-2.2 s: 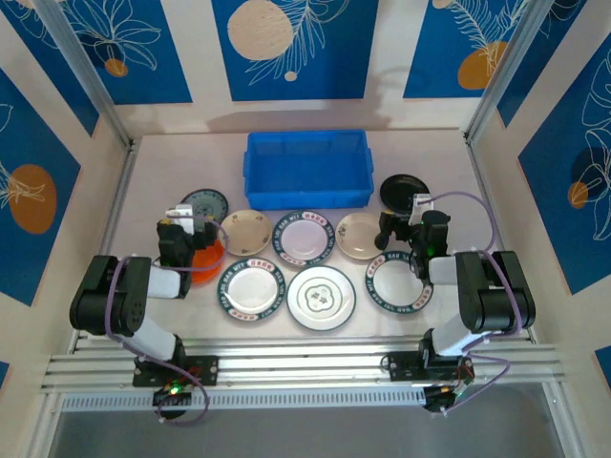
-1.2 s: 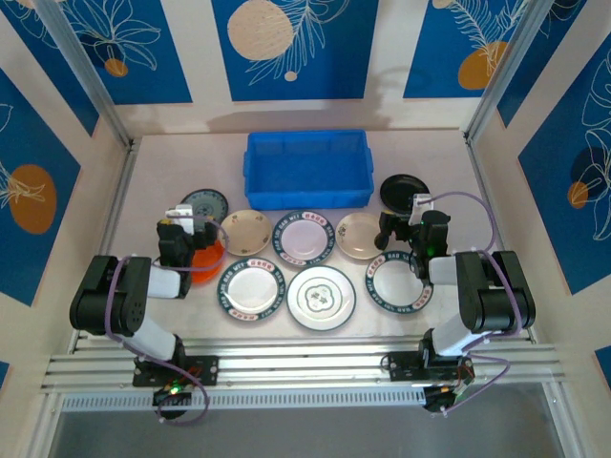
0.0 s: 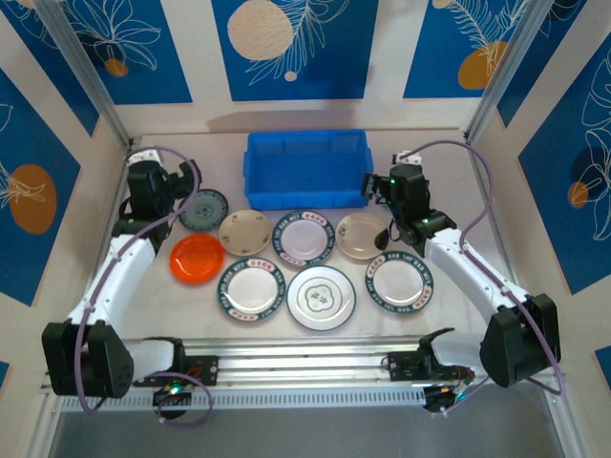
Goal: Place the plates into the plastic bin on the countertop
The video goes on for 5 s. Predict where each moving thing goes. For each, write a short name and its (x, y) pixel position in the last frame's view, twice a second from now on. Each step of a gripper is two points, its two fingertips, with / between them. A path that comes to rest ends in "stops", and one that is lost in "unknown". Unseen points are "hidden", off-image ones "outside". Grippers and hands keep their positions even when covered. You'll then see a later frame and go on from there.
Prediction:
small blue-green patterned plate: (203, 210) (203, 210) (203, 210) (203, 210) (203, 210) (203, 210) (203, 210) (203, 208) (201, 204) (204, 144) (250, 151)
robot's left gripper: (155, 179)/(188, 166) (171, 184)/(200, 171) (159, 192)/(177, 183) (168, 216)/(175, 209) (173, 218)/(178, 211) (176, 220)/(180, 214) (182, 221)/(186, 216) (183, 218)/(185, 215) (180, 211)/(181, 211) (179, 150)/(180, 150) (273, 127)/(274, 127)
robot's right gripper: (374, 177)/(410, 181) (307, 191)/(337, 187) (288, 201)/(315, 197) (284, 203)/(311, 200) (285, 203)/(312, 200) (286, 204)/(313, 201) (287, 203)/(314, 201) (288, 203)/(315, 201) (291, 204)/(318, 203) (321, 172)/(350, 176) (356, 157)/(384, 165)

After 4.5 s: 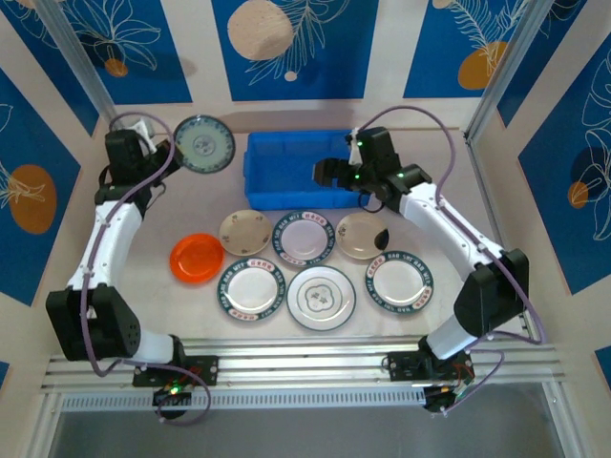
small blue-green patterned plate: (204, 144) (254, 151) (303, 158) (334, 166) (337, 173) stops
robot's left gripper: (178, 151)/(179, 151) (272, 127)/(273, 126) (307, 152)/(308, 152) (313, 164)/(314, 164) (317, 173)/(317, 173) (314, 169)/(323, 165) (303, 168)/(321, 162) (292, 142)/(312, 141) (335, 244)/(348, 247) (355, 262)/(365, 265) (366, 266)/(375, 268)
robot's right gripper: (320, 173)/(349, 176) (355, 157)/(384, 165) (369, 153)/(396, 165) (370, 165)/(396, 178) (370, 172)/(395, 185) (368, 174)/(393, 186) (369, 180)/(395, 193) (393, 213)/(418, 227) (403, 214)/(426, 231) (401, 221)/(423, 238) (400, 225)/(421, 241)

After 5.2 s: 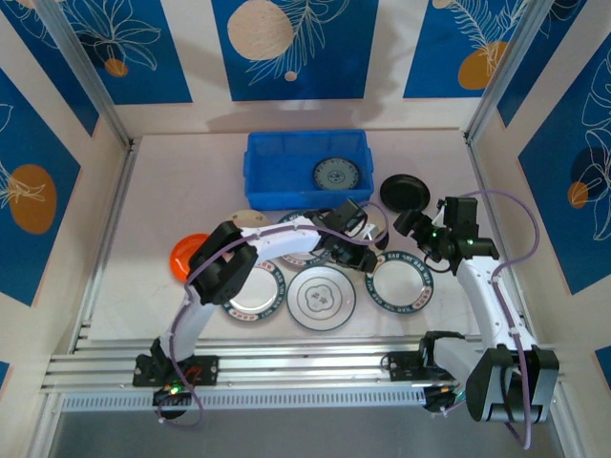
white plate with green lettered rim: (399, 282) (400, 282) (401, 281) (402, 282) (405, 285) (403, 276) (383, 241) (354, 195) (340, 175) (330, 162) (317, 153)
robot's left gripper: (365, 270)/(373, 272) (366, 272)/(374, 273) (364, 275)/(372, 277) (366, 279)/(371, 280) (374, 279)/(375, 279) (375, 271)/(375, 271) (354, 235)/(355, 235) (321, 200)/(321, 200) (320, 191)/(320, 191) (302, 196)/(311, 187) (241, 185)/(259, 173)
robot's right gripper: (401, 224)/(422, 241) (401, 225)/(422, 242) (401, 226)/(422, 244) (400, 228)/(421, 245) (401, 228)/(421, 245) (413, 211)/(433, 229) (426, 178)/(447, 196) (401, 183)/(416, 197) (376, 186)/(385, 194) (365, 179)/(366, 179) (337, 153)/(338, 154)

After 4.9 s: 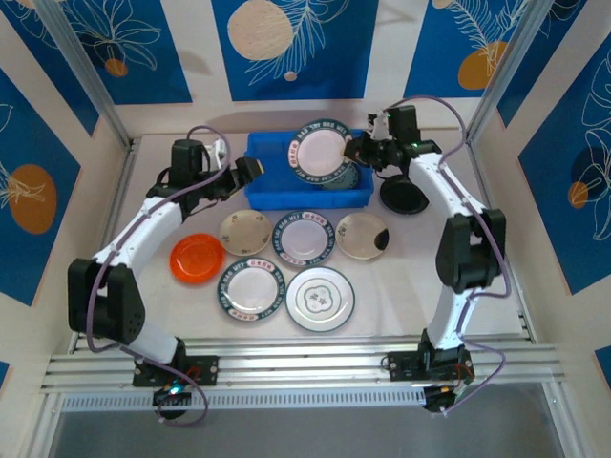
white plate with green lettered rim: (322, 152) (298, 160) (286, 167) (284, 172) (282, 174) stops
robot's left gripper: (245, 184)/(263, 171) (238, 193)/(257, 181) (240, 197)/(258, 185) (242, 202)/(260, 190) (242, 202)/(260, 190) (243, 203)/(260, 191) (242, 204)/(259, 193) (233, 204)/(255, 195) (216, 236)/(240, 227) (221, 229)/(242, 219) (233, 210)/(250, 200)
robot's right gripper: (343, 153)/(345, 154) (315, 153)/(317, 154) (304, 167)/(305, 167) (301, 170)/(302, 170) (298, 172)/(305, 175) (297, 176)/(313, 180) (301, 159)/(319, 162) (320, 157)/(340, 160) (337, 212)/(355, 215) (408, 209)/(419, 221) (425, 217)/(431, 226)

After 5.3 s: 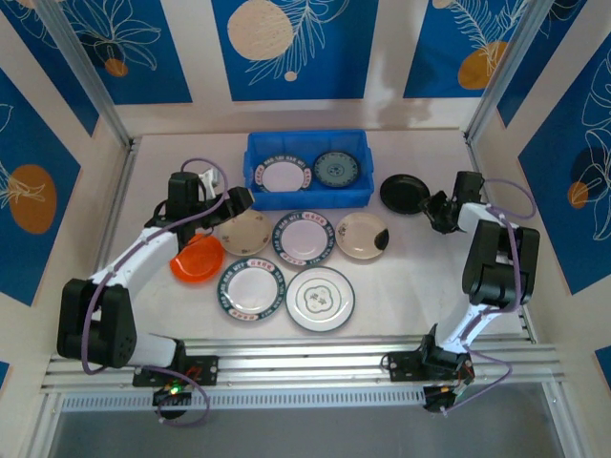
black plate: (405, 194) (405, 194) (404, 193) (402, 191) (404, 188) (413, 182) (409, 175) (359, 162) (325, 156) (316, 161) (307, 167)
robot's left gripper: (234, 207)/(251, 198) (235, 206)/(251, 196) (237, 208)/(253, 199) (239, 209)/(255, 199) (240, 207)/(255, 198) (239, 205)/(254, 196) (240, 200)/(255, 191) (254, 186)/(269, 178) (271, 180)/(283, 172) stops
robot's right gripper: (424, 209)/(429, 216) (423, 202)/(428, 209) (420, 208)/(425, 215) (417, 201)/(422, 207) (417, 203)/(420, 208) (418, 202)/(418, 202) (440, 178)/(440, 178) (391, 152)/(392, 152) (342, 168)/(342, 168) (340, 168)/(340, 168) (337, 172)/(338, 172)

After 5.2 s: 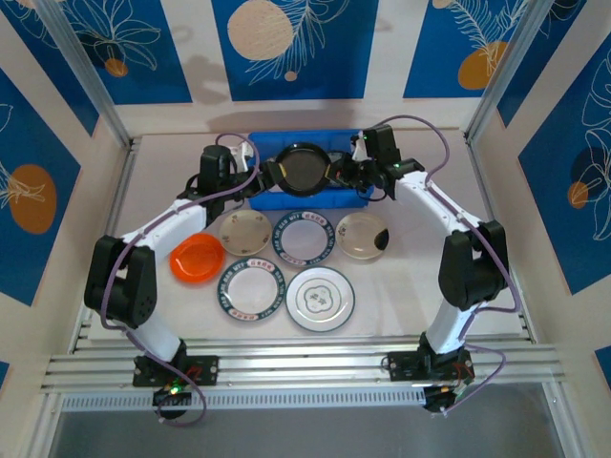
black plate: (304, 169) (301, 164) (318, 158) (336, 159) (338, 164) (339, 165) stops
robot's left gripper: (273, 180)/(285, 173) (283, 173)/(283, 172) (298, 157)/(299, 157) (323, 169)/(325, 168) (326, 166)/(327, 165) (324, 167)/(331, 161) (320, 171)/(331, 163) (313, 174)/(326, 167) (315, 163)/(327, 156) (312, 167)/(326, 161) (308, 176)/(322, 170)
robot's right gripper: (328, 175)/(329, 175) (324, 173)/(325, 174) (367, 153)/(380, 164) (377, 158)/(389, 169) (384, 161)/(396, 173) (381, 162)/(393, 173) (374, 164)/(387, 175) (372, 165)/(385, 175) (371, 165)/(384, 176) (365, 167)/(378, 177) (362, 168)/(375, 177)

